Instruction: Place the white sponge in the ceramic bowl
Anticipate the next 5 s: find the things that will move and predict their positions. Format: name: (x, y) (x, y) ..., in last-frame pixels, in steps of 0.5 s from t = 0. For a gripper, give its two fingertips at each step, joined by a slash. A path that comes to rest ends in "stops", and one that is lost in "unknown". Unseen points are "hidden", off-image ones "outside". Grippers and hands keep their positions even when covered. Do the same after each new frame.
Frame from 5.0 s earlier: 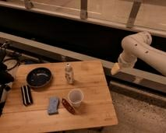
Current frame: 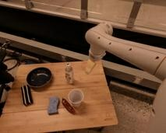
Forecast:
robot's right gripper: (88, 72)/(101, 56) (86, 75)/(96, 57) (83, 78)/(92, 58) (79, 80)/(86, 60) (75, 83)/(82, 62) (73, 84)/(81, 65) (67, 89)/(78, 72) (63, 95)/(74, 76) (62, 96)/(72, 77) (61, 98)/(71, 78) (60, 99)/(69, 79)

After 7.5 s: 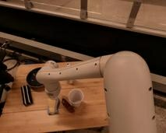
blue-grey sponge: (53, 106) (53, 106) (53, 106) (53, 106) (54, 105) (55, 105) (54, 105) (53, 111) (52, 113) stops
robot's right gripper: (54, 112)/(59, 91) (54, 113)/(59, 91) (54, 113)/(58, 91) (54, 114)/(58, 92) (53, 114)/(56, 92) (50, 114)/(52, 93) (52, 109)/(53, 94) (51, 108)/(51, 101) (51, 106)/(51, 100) (49, 107)/(50, 98) (48, 113)/(48, 97)

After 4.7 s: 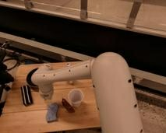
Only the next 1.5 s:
robot's right gripper: (49, 110)/(49, 97) (48, 115)/(48, 98) (50, 119)/(51, 103) (51, 118)/(52, 103)

